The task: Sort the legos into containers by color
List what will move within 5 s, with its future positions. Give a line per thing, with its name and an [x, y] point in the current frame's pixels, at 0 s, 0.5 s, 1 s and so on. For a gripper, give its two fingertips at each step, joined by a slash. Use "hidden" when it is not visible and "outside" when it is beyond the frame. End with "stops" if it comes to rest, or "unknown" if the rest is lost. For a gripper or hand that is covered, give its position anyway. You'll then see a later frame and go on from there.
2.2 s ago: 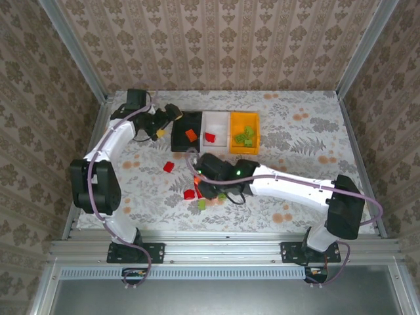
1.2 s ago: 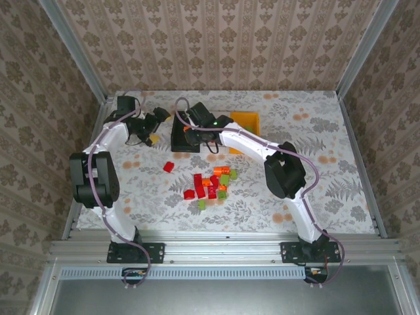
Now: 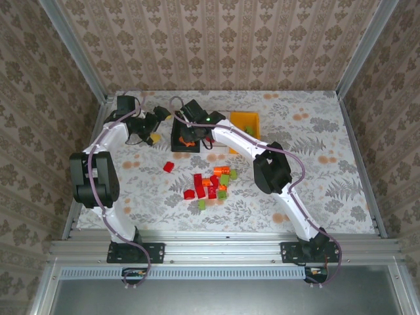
red brick: [169, 167] [169, 167] [169, 167] hidden hidden hidden hidden hidden hidden hidden [214, 133]
robot's left gripper: [160, 136]/[170, 118] [166, 136]/[176, 119] [160, 136]/[170, 118] [147, 136]/[155, 117] [146, 135]/[155, 116] [146, 134]/[154, 115] [148, 133]/[156, 114] [179, 135]/[190, 119] [176, 134]/[186, 117] [176, 134]/[186, 117] [185, 137]/[196, 120]
robot's right gripper: [187, 136]/[193, 133] [193, 141]/[202, 137] [178, 173]/[192, 163] [165, 174]/[178, 162] [163, 171]/[173, 161] [167, 170]/[173, 164] [181, 150]/[188, 145] [213, 126]/[221, 124] [209, 130]/[218, 127] [206, 132]/[218, 128] [226, 157]/[237, 154]

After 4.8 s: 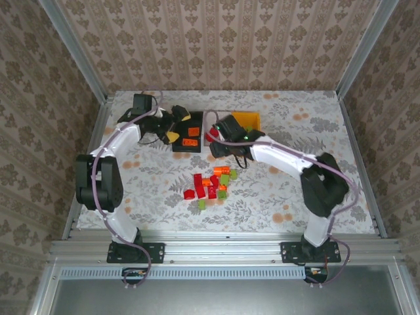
green brick: [233, 174] hidden hidden hidden hidden hidden hidden [243, 135] stops
robot's left gripper: [179, 135]/[189, 118] [188, 138]/[200, 122] [188, 139]/[200, 123] [186, 139]/[198, 123] [171, 134]/[181, 117] [168, 134]/[177, 116] [177, 135]/[187, 118] [184, 138]/[195, 121] [180, 137]/[190, 120] [169, 134]/[178, 116] [169, 134]/[178, 116]
robot's right gripper: [216, 148]/[228, 144] [232, 173]/[243, 169] [233, 176]/[241, 174] [236, 171]/[241, 169] [233, 148]/[239, 146] [243, 129]/[248, 128] [247, 125]/[253, 125] [243, 130]/[252, 130] [227, 159]/[236, 156] [198, 209]/[211, 203] [196, 208]/[202, 206]

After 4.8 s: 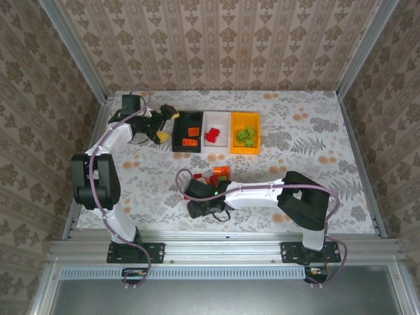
robot's left gripper: [169, 134]/[178, 116] [169, 134]/[178, 116] [183, 137]/[193, 120] [193, 142]/[205, 127] [197, 143]/[209, 127] [196, 144]/[209, 128] [193, 142]/[205, 127] [169, 135]/[179, 117] [171, 135]/[180, 117] [171, 135]/[180, 117] [180, 137]/[190, 120]
robot's right gripper: [194, 210]/[205, 205] [197, 206]/[202, 204] [212, 184]/[217, 182] [241, 136]/[247, 135] [246, 126]/[252, 126] [242, 131]/[249, 131] [240, 131]/[251, 130] [220, 195]/[234, 189] [219, 200]/[232, 194] [223, 194]/[231, 191] [237, 182]/[245, 179]

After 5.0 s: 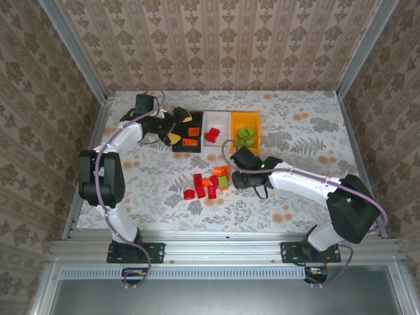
green brick: [222, 181] [222, 181] [222, 181] hidden hidden hidden hidden hidden hidden hidden [245, 134]
robot's left gripper: [181, 137]/[191, 120] [193, 142]/[205, 127] [192, 142]/[204, 126] [189, 141]/[201, 125] [190, 142]/[201, 126] [190, 142]/[201, 126] [190, 143]/[202, 127] [194, 145]/[206, 129] [190, 142]/[204, 128] [186, 153]/[205, 148] [186, 178]/[204, 178]
robot's right gripper: [238, 181]/[246, 178] [235, 132]/[242, 131] [238, 125]/[249, 124] [218, 173]/[231, 169] [217, 181]/[227, 177] [218, 180]/[226, 177] [231, 162]/[238, 161] [238, 130]/[248, 129] [236, 143]/[248, 141] [245, 160]/[257, 158] [245, 159]/[256, 159]

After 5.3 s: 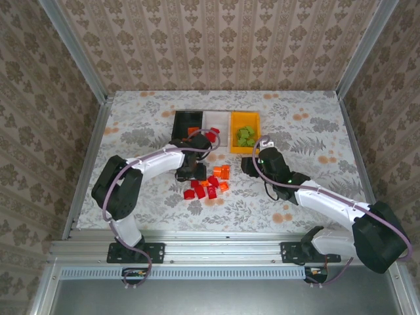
red brick: [195, 181] [195, 181] [193, 177] [192, 154] [192, 123] [204, 127] [217, 131] [221, 139] stops
robot's left gripper: [187, 178]/[200, 178] [189, 179]/[199, 179] [190, 178]/[197, 178] [190, 152]/[197, 151] [189, 118]/[195, 118] [203, 124]/[209, 123] [217, 129]/[223, 128] [212, 130]/[227, 128] [185, 175]/[200, 173] [180, 197]/[193, 195] [182, 198]/[194, 196]

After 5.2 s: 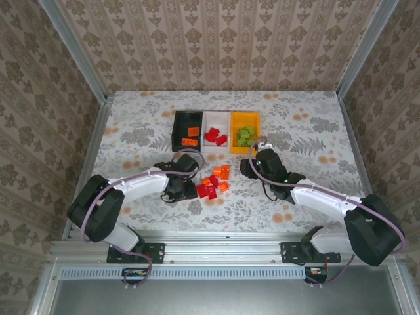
red brick: [202, 191] [202, 191] [202, 191] [202, 191] [202, 191] [202, 191] [202, 191] [199, 191] [199, 185] [205, 168] [211, 152]
red brick: [212, 192] [212, 192] [212, 192] [212, 192] [212, 192] [212, 192] [214, 194] [222, 201] stops
robot's left gripper: [182, 197]/[192, 196] [183, 195]/[191, 193] [190, 171]/[199, 169] [213, 135]/[221, 134] [213, 131]/[227, 130] [194, 182]/[210, 180] [195, 189]/[208, 186] [192, 194]/[203, 192] [193, 183]/[200, 182] [196, 126]/[203, 124] [212, 130]/[224, 129]

